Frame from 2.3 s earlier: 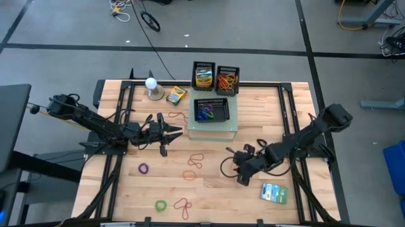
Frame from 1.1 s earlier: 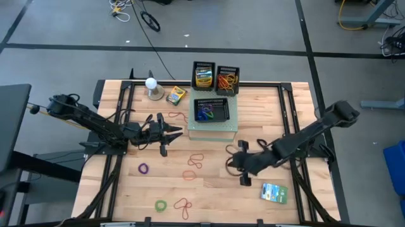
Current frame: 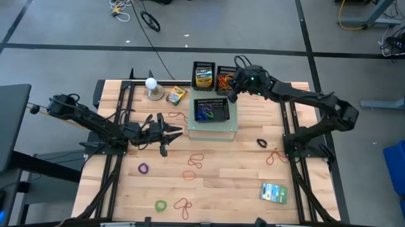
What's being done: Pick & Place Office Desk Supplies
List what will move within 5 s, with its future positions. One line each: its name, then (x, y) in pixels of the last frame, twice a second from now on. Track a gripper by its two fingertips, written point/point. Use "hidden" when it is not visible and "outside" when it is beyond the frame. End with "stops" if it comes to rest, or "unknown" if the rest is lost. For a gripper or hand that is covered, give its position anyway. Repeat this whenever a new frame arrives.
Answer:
black mesh basket with hair ties: (211, 110) (211, 110) (214, 110) (222, 111) (223, 110) (219, 109) (218, 108) (216, 108) stops
robot's left gripper: (182, 129)/(183, 133) (182, 129)/(183, 133) (182, 129)/(183, 133) (182, 129)/(183, 133) (182, 129)/(183, 133) (182, 129)/(183, 133) (182, 129)/(183, 133) (183, 130)/(183, 134) (184, 128)/(184, 132) (187, 132)/(188, 136) (187, 136)/(187, 137)
robot's right gripper: (226, 82)/(227, 81) (225, 82)/(229, 77) (226, 105)/(226, 105) (226, 125)/(227, 124) (227, 126)/(227, 126) (227, 121)/(227, 120) (237, 118)/(238, 118) (234, 110)/(234, 110) (232, 108)/(232, 108) (235, 113)/(236, 113) (236, 127)/(236, 127)

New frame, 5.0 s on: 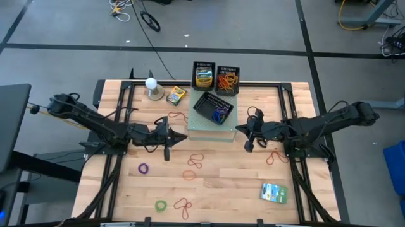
purple hair tie: (144, 168) (144, 168) (144, 168) (144, 168) hidden hidden hidden hidden hidden (209, 104) (215, 110)
robot's left gripper: (187, 136)/(187, 137) (186, 141)/(186, 144) (188, 156)/(188, 157) (166, 159)/(167, 164) (145, 166)/(145, 174) (143, 168)/(143, 174) (147, 173)/(147, 173) (177, 158)/(177, 159) (208, 116)/(208, 116) (210, 106)/(210, 106) (209, 104)/(211, 109)
robot's right gripper: (236, 127)/(236, 127) (235, 135)/(235, 134) (237, 151)/(237, 150) stops

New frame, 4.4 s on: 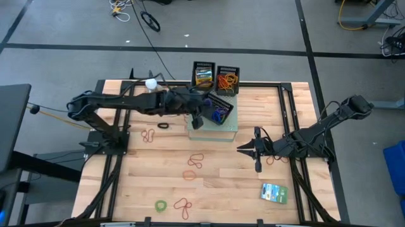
purple hair tie: (208, 103) (213, 109) stops
robot's left gripper: (210, 106)/(210, 106) (210, 106)/(211, 109) (205, 101)/(206, 106) (204, 109)/(204, 109) (205, 112)/(205, 112) (205, 114)/(205, 115) (206, 115)/(206, 116) (206, 114)/(206, 115) (200, 126)/(200, 127) (192, 149)/(192, 150) (191, 159)/(191, 165)
robot's right gripper: (237, 151)/(237, 148) (237, 150)/(237, 147) (237, 150)/(237, 147) (230, 142)/(230, 140) (218, 128)/(218, 128) (219, 125)/(219, 124) (220, 123)/(220, 123) (222, 121)/(222, 121) (231, 118)/(232, 117) (241, 147)/(241, 147) (234, 162)/(234, 162)

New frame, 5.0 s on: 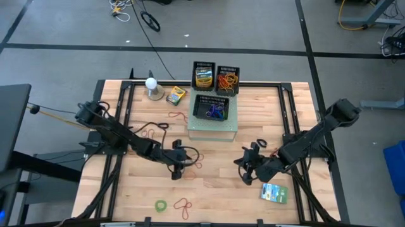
red rubber band: (196, 160) (197, 161) (199, 162) (209, 161) (211, 161) (211, 161) (209, 161) (223, 156) (233, 98) (227, 80) (225, 79)
robot's left gripper: (191, 159)/(191, 165) (194, 157)/(194, 165) (196, 162)/(196, 162) (208, 160)/(208, 160) (209, 160)/(209, 160) (209, 160)/(209, 161) (202, 155)/(202, 160) (189, 146)/(189, 150) (185, 136)/(186, 140) stops
robot's right gripper: (234, 162)/(234, 162) (233, 162)/(234, 162) (233, 162)/(233, 162) (223, 166)/(224, 161) (213, 164)/(215, 157) (212, 163)/(213, 162) (214, 164)/(214, 164) (221, 154)/(221, 154) (232, 91)/(232, 90) (231, 70)/(231, 70) (227, 74)/(230, 71)

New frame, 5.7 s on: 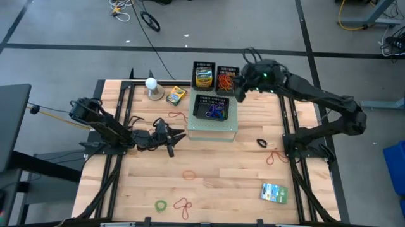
red rubber band: (148, 136) hidden hidden hidden hidden hidden (165, 153) (176, 157) (193, 162) (203, 163) (207, 165)
robot's left gripper: (185, 131)/(186, 134) (179, 131)/(180, 134) (167, 138)/(169, 140) (148, 135)/(153, 139) (148, 136)/(153, 140) (150, 139)/(152, 142) (161, 148)/(161, 148) (173, 156)/(173, 156) (197, 159)/(197, 159) (207, 160)/(207, 160) (205, 153)/(206, 155)
robot's right gripper: (231, 79)/(232, 77) (234, 120)/(234, 120) (237, 140)/(237, 139) (237, 142)/(237, 141) (237, 143)/(237, 142) (237, 143)/(237, 142) (237, 143)/(237, 142) (237, 144)/(237, 143) (224, 158)/(225, 154) (206, 165)/(207, 158) (205, 163)/(205, 163)

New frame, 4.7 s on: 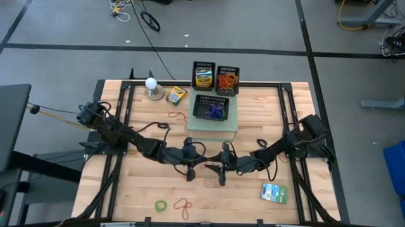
red rubber band: (205, 163) (208, 165) (218, 147) (220, 111) (223, 82) (225, 82) stops
robot's left gripper: (208, 159)/(208, 160) (200, 147)/(201, 152) (183, 132)/(184, 136) (171, 112)/(174, 116) stops
robot's right gripper: (205, 165)/(206, 159) (206, 163)/(206, 163) (216, 144)/(216, 144) (225, 81)/(225, 81) (224, 65)/(224, 65) (223, 71)/(224, 70) (224, 72)/(230, 68) (241, 106)/(241, 105) (250, 143)/(250, 143) (259, 146)/(263, 144) (257, 141)/(260, 139)

